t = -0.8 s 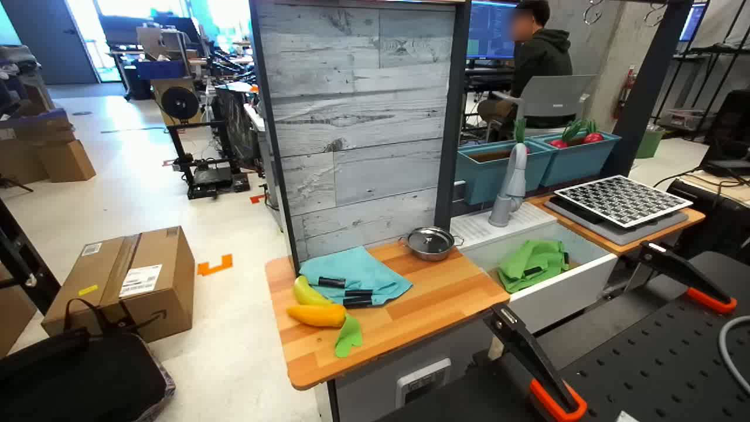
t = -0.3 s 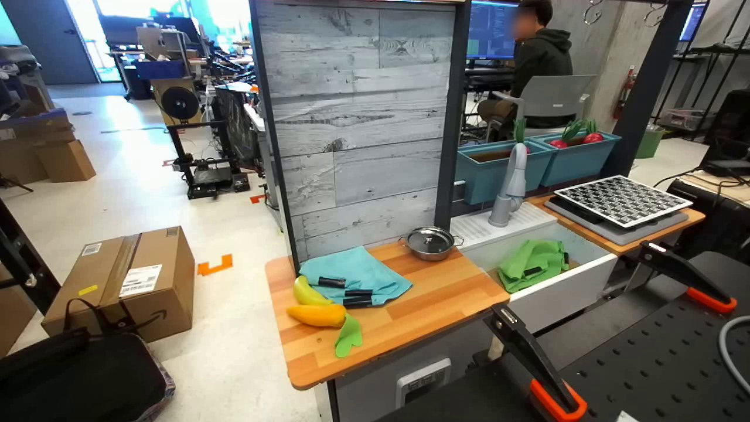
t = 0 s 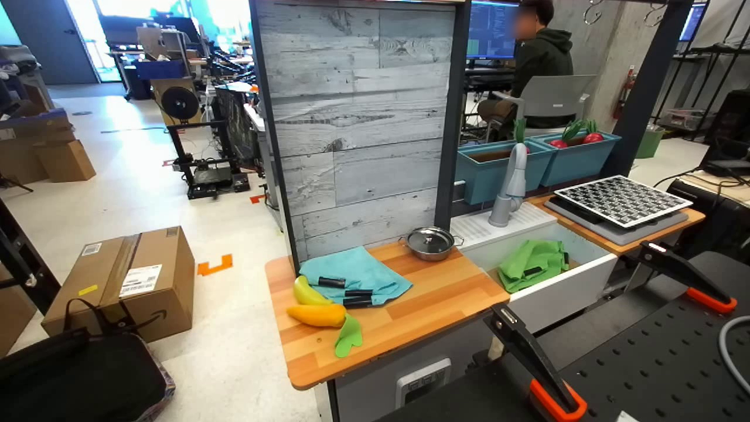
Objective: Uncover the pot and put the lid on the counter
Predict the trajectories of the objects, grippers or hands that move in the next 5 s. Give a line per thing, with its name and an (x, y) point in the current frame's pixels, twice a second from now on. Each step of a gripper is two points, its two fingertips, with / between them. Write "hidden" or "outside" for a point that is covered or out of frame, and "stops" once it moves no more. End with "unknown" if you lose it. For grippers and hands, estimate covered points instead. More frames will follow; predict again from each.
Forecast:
round metal pot lid: (430, 240) (430, 240) (430, 240) (430, 240) (430, 240) (430, 240) (430, 240) (430, 240) (433, 240) (442, 246) (458, 257)
gripper: outside outside (619, 70)/(552, 71) (538, 176)/(485, 166) (488, 222)/(442, 207) (467, 237)/(427, 221) (454, 244)/(416, 229) (443, 244)/(423, 237) (436, 238)/(428, 236) (446, 245)/(437, 243) (463, 256)/(454, 255)

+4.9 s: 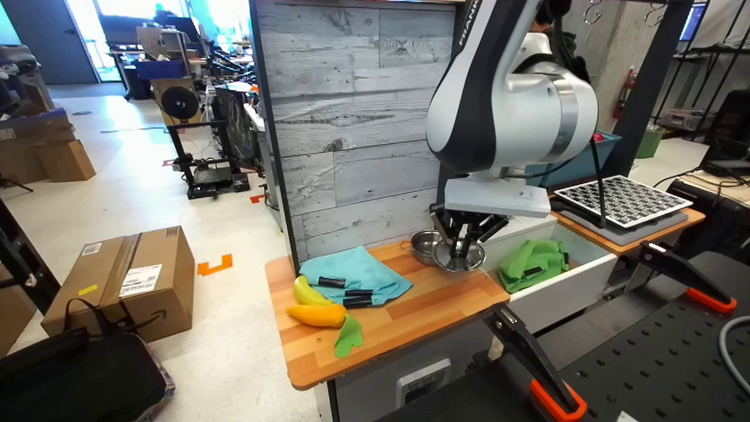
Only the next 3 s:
round metal pot lid: (458, 254) (456, 277) (451, 280) (451, 286) stops
gripper: (462, 252)/(453, 251) (460, 275)/(450, 276) (455, 275)/(445, 277) (454, 285)/(445, 288) (456, 284)/(444, 288) (469, 279)/(436, 291) (478, 259)/(438, 275)

